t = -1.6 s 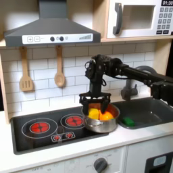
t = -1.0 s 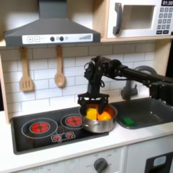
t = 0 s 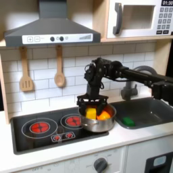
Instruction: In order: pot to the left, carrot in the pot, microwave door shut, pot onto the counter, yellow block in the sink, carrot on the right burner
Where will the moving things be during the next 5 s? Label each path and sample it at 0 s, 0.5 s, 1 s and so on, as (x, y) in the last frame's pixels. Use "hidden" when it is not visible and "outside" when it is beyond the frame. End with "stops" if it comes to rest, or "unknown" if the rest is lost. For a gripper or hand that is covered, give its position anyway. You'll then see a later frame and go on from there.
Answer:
yellow block: (91, 114) (91, 115) (92, 115) (91, 111) (90, 105) (105, 97) (121, 94) (129, 101) (132, 108) (132, 115) (131, 125)
toy carrot: (103, 118) (104, 118) (105, 118) (101, 118) (99, 118) (101, 118) stops
gripper: (90, 113) (90, 117) (91, 117) (90, 111) (89, 105) (102, 94) (121, 93) (130, 100) (131, 108) (134, 110) (133, 108)

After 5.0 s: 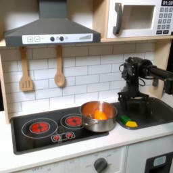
toy carrot: (101, 118) (101, 118) (101, 118) (101, 118) (101, 118) (101, 118) (101, 117) (99, 115) (97, 113) (86, 112) (75, 112)
gripper: (133, 108) (121, 100) (110, 96) (105, 104) (102, 109) (101, 114) (102, 119) (101, 119) (96, 111) (86, 97) (70, 98)

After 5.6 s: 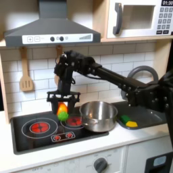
toy carrot: (62, 111) (62, 115) (62, 119) (61, 122) stops
gripper: (62, 109) (61, 114) (61, 117) (60, 112) (64, 99) (79, 100) (86, 107) (95, 105) (97, 107) (98, 115) (96, 117)

